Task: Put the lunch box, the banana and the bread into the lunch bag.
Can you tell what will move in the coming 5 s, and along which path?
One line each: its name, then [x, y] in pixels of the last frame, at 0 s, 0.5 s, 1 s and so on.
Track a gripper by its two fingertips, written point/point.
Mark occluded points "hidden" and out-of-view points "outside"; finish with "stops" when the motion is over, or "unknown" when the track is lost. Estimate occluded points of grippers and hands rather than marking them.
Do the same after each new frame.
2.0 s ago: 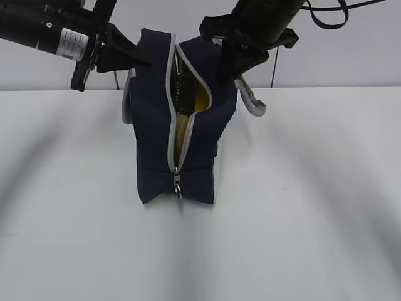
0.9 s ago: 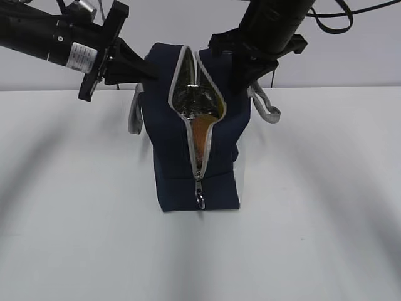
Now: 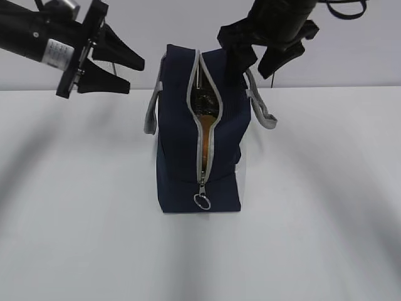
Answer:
robot's left gripper: [135, 88]/[146, 69] [70, 55]/[89, 39] [58, 49]/[77, 35] [66, 113]/[86, 102] [66, 110]/[86, 99] [66, 109]/[85, 99] [66, 109]/[85, 99] [63, 111]/[82, 102] stops
robot's right gripper: [228, 83]/[255, 76] [253, 31]/[285, 24] [288, 95]/[316, 82] [271, 126]/[298, 112] [240, 145]/[262, 121] [220, 173]/[241, 145] [227, 243]/[243, 216] [235, 204]/[256, 181] [218, 236]/[238, 212] [212, 224]/[225, 206] [200, 220]/[208, 208]

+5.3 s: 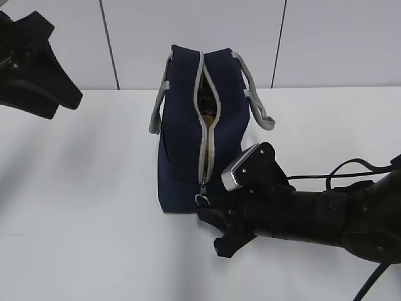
navy lunch bag: [202, 130] [202, 130] [202, 130] [202, 130] [202, 130] [202, 130] [201, 129] [200, 127] [198, 124] [197, 116] [197, 113]
robot's left gripper: [60, 112]/[80, 103] [60, 112]/[80, 103] [60, 112]/[80, 103] [61, 111]/[80, 103] [61, 110]/[80, 102] [61, 110]/[80, 102] [61, 110]/[80, 102] [61, 110]/[80, 102] [69, 102]/[87, 94] [87, 96]/[103, 89] [111, 91]/[123, 87]
robot's right gripper: [197, 216]/[204, 207] [201, 208]/[201, 208] [200, 209]/[200, 209] [201, 210]/[201, 210] [202, 199]/[202, 199] [206, 199]/[206, 199] [200, 185]/[200, 185] [189, 170]/[189, 170] [191, 125]/[191, 125] [182, 79]/[182, 79] [182, 67]/[182, 67]

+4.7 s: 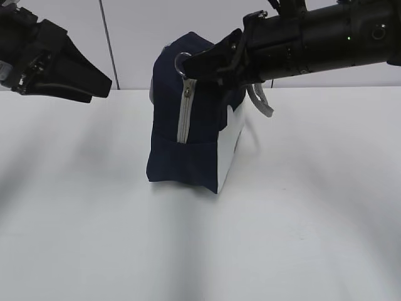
robot's left gripper: [96, 96]/[110, 91] [115, 90]/[127, 87] [125, 95]/[135, 93] [135, 101]/[144, 99] [139, 98]/[148, 96] [139, 97]/[148, 96] [139, 100]/[148, 100] [142, 85]/[151, 85] [152, 88]/[160, 87] [156, 88]/[157, 88] [157, 88]/[158, 88]
robot's right gripper: [183, 69]/[183, 69] [186, 67]/[186, 67] [191, 67]/[191, 67] [187, 39]/[187, 39] [184, 36]/[184, 36] [184, 56]/[184, 56] [180, 43]/[180, 43] [180, 45]/[180, 45] [178, 45]/[178, 45] [179, 46]/[179, 46] [182, 38]/[182, 38]

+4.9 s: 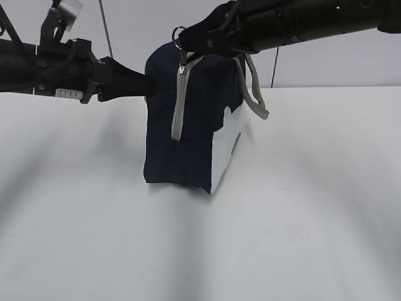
navy lunch bag: [193, 114] [193, 116] [194, 119] [194, 120] [194, 120] [193, 122] [193, 126] [193, 127] stops
robot's left gripper: [157, 88]/[157, 88] [157, 95]/[157, 95] [156, 103]/[156, 103] [156, 104]/[156, 104] [155, 107]/[155, 107] [155, 112]/[155, 112] [154, 118]/[154, 118] [154, 119]/[154, 119] [139, 106]/[150, 102] [109, 16]/[127, 5] [161, 37]/[180, 27]
robot's right gripper: [181, 40]/[181, 40] [194, 26]/[194, 26] [193, 18]/[193, 18] [198, 12]/[198, 12] [208, 19]/[208, 19] [212, 25]/[212, 25] [218, 40]/[218, 40] [217, 42]/[217, 42] stops

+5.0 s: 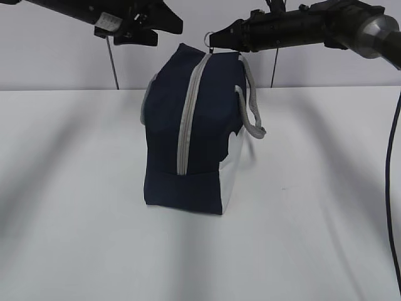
robot's left gripper: [164, 39]/[182, 29] [183, 55]/[199, 46] [191, 53]/[198, 49] [195, 52]/[195, 51] [196, 46]/[197, 45] [196, 47]/[197, 47] [196, 49]/[197, 49] [196, 49]/[196, 49] [189, 47]/[205, 39] [161, 34]/[183, 27] [115, 39]/[138, 37]
robot's right gripper: [214, 40]/[214, 40] [214, 40]/[214, 40] [214, 40]/[214, 40] [216, 39]/[216, 39] [217, 39]/[217, 39] [217, 58]/[217, 58] [218, 67]/[218, 67] [219, 69]/[219, 69] [218, 54]/[228, 57] [218, 11]/[231, 16] outside

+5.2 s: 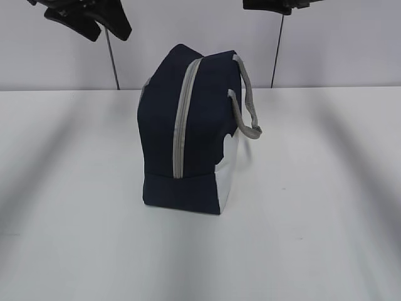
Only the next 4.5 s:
robot's left gripper: [104, 36]/[128, 35] [70, 58]/[96, 57] outside/[19, 122] outside outside outside outside outside stops
robot's right gripper: outside/[244, 0] [266, 29]/[285, 32] [306, 56]/[331, 55] [301, 83]/[328, 78] [332, 95]/[362, 85] [339, 150]/[368, 139] [329, 152]/[357, 142] [326, 126]/[355, 118] [327, 126]/[356, 117] [339, 123]/[370, 110]

